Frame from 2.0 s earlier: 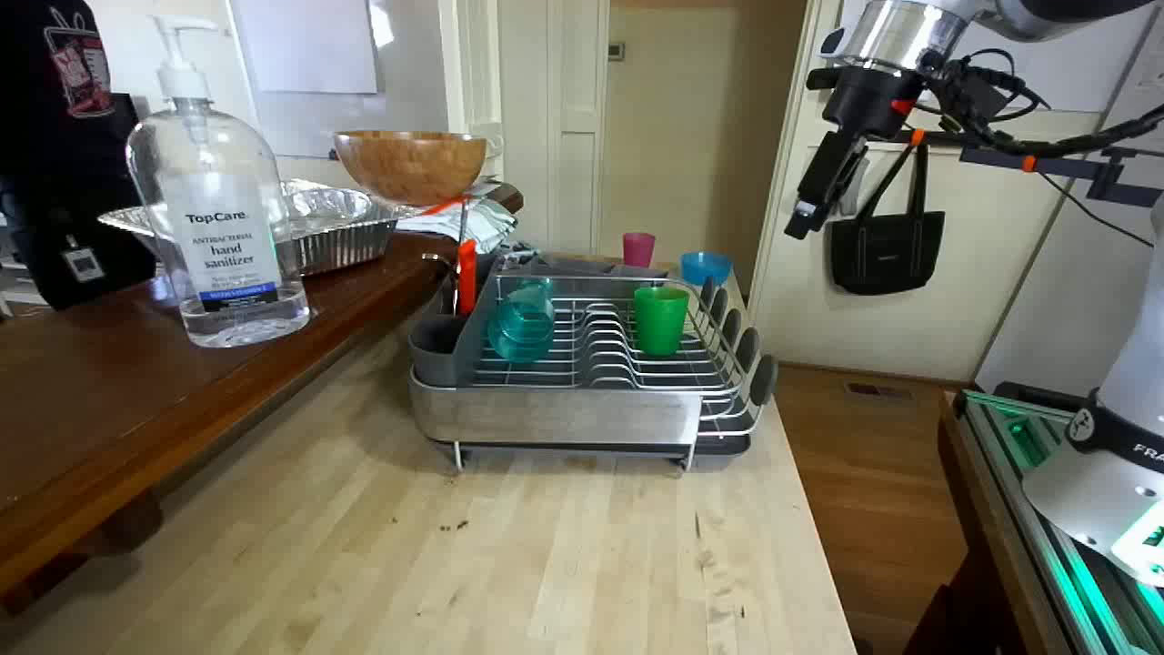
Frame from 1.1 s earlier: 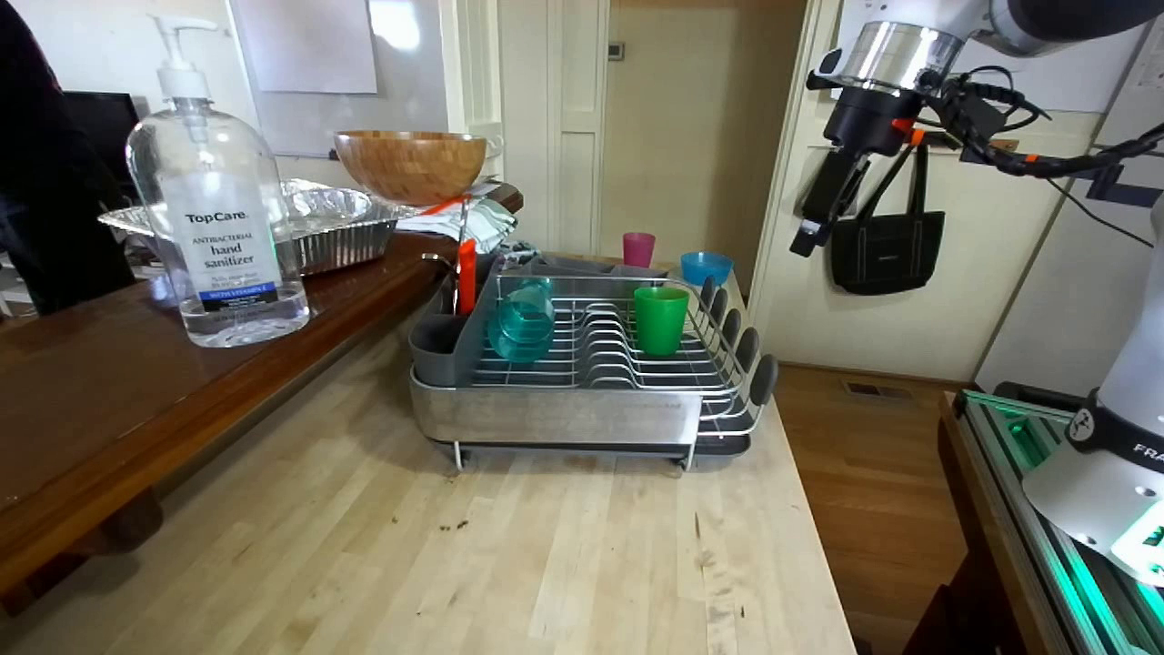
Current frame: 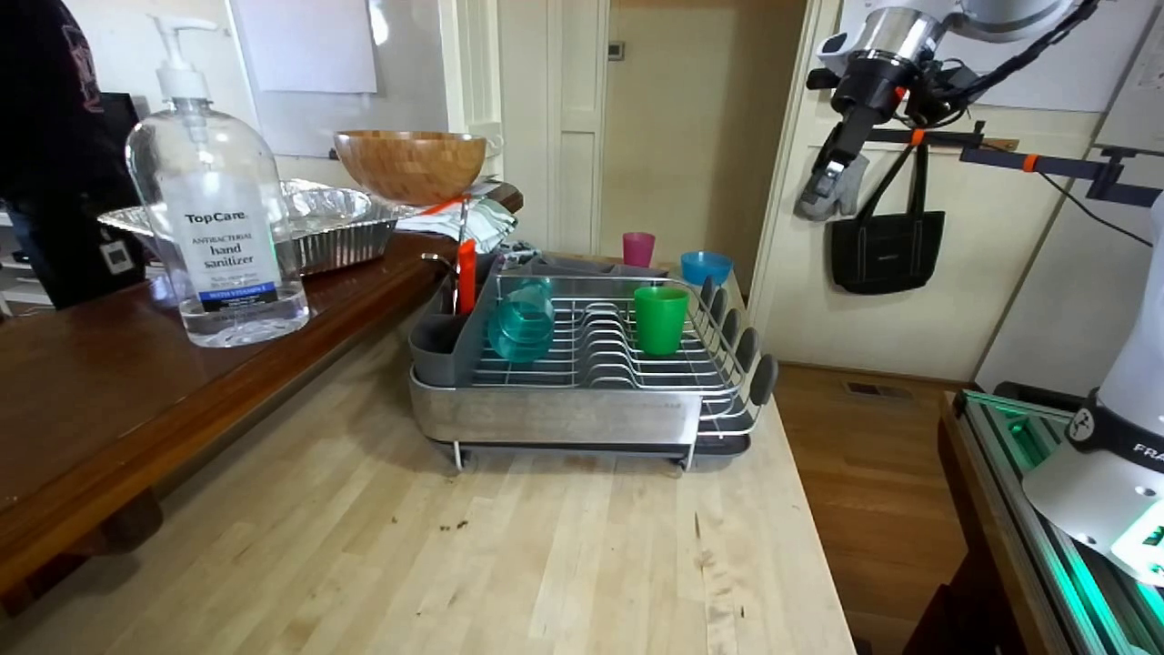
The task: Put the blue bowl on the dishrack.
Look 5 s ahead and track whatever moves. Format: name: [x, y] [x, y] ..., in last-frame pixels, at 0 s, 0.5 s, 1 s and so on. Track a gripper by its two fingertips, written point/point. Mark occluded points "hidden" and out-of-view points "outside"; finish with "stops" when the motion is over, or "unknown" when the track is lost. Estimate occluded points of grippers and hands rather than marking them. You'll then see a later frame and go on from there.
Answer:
gripper: [806, 204]/[817, 200] [802, 174]/[799, 166] [797, 175]/[792, 168] [795, 179]/[792, 177] [764, 191]/[767, 191] [758, 190]/[761, 191] [745, 211]/[753, 213] [720, 238]/[722, 243] [708, 254]/[707, 261] [707, 267]/[704, 274] [705, 272]/[704, 275]

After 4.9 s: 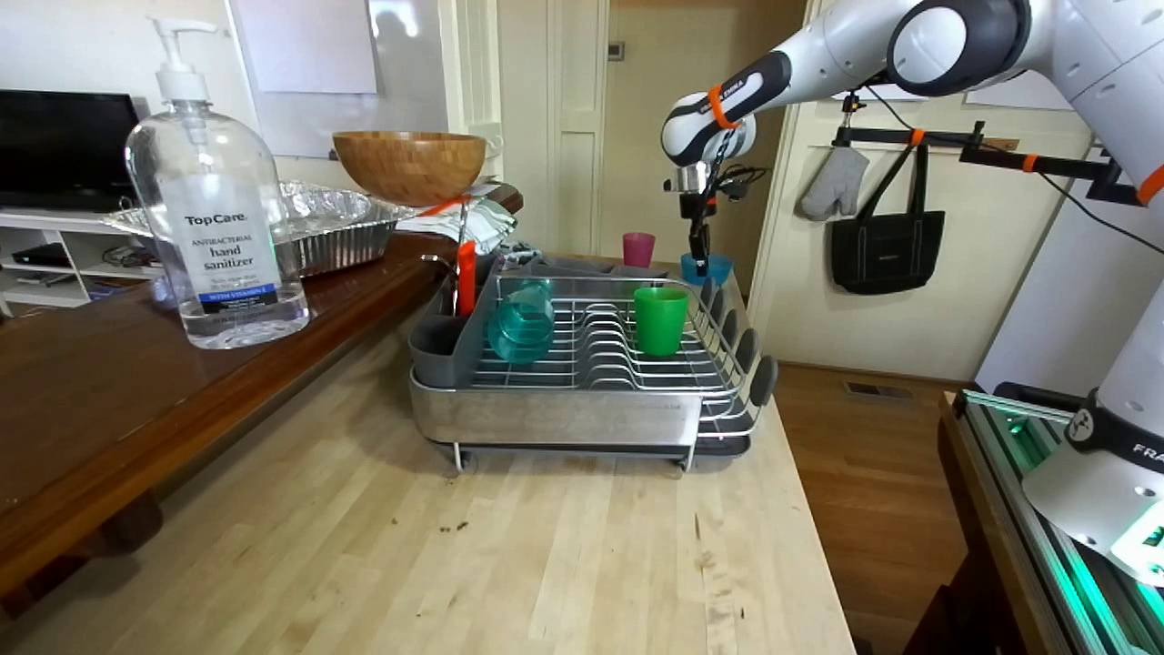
blue bowl: [706, 269] [704, 230] [703, 191] [702, 155] [698, 158] [686, 160] [646, 168] [630, 193] [681, 220] [676, 240] [662, 258]
gripper: [705, 272]/[703, 275] [705, 260]/[705, 261] [703, 198]/[703, 198] [715, 146]/[716, 146] [719, 146]/[720, 146] [721, 148]/[722, 148] [673, 155]/[675, 154] [675, 183]/[677, 182] [730, 209]/[732, 208] [722, 213]/[724, 212] [702, 235]/[704, 234]

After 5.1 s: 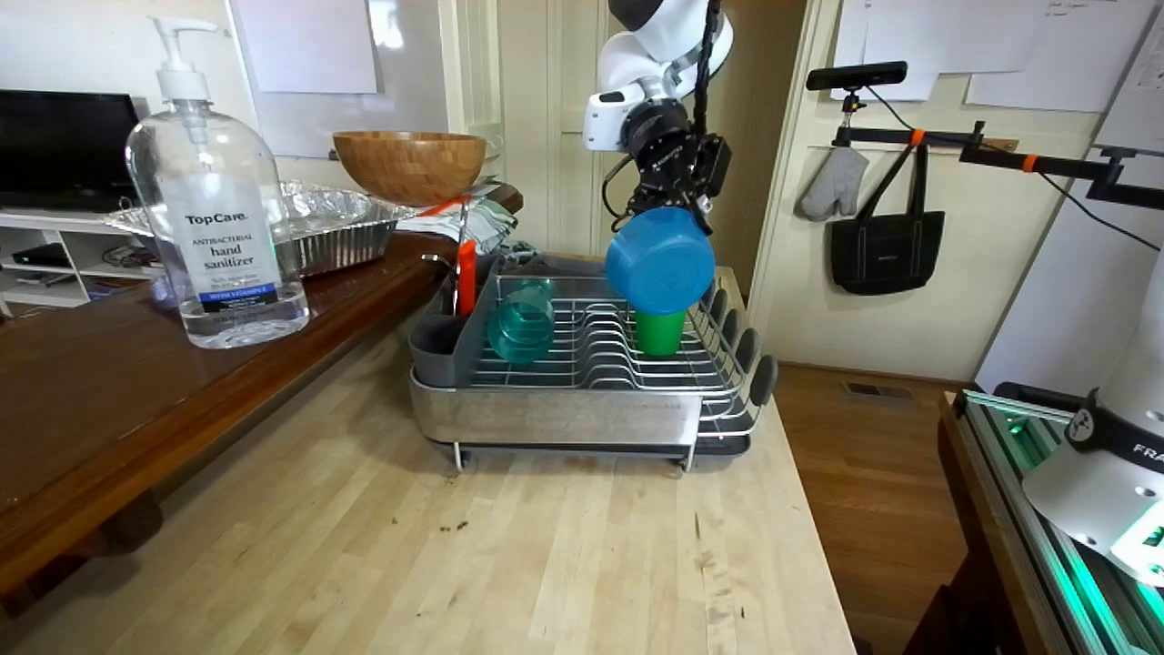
blue bowl: [660, 260] [682, 274] [696, 289] [698, 305] [700, 322] [700, 317] [689, 309] [685, 315] [683, 329] [682, 350] [681, 370]
gripper: [704, 237]/[706, 236] [718, 240]/[720, 238] [732, 260]/[734, 258] [728, 275]/[730, 273] [732, 284]/[734, 282] [726, 281]/[732, 271] [712, 277]/[737, 229] [708, 280]/[736, 214] [690, 297]/[720, 231] [662, 321]/[691, 258] [652, 303]/[674, 246]

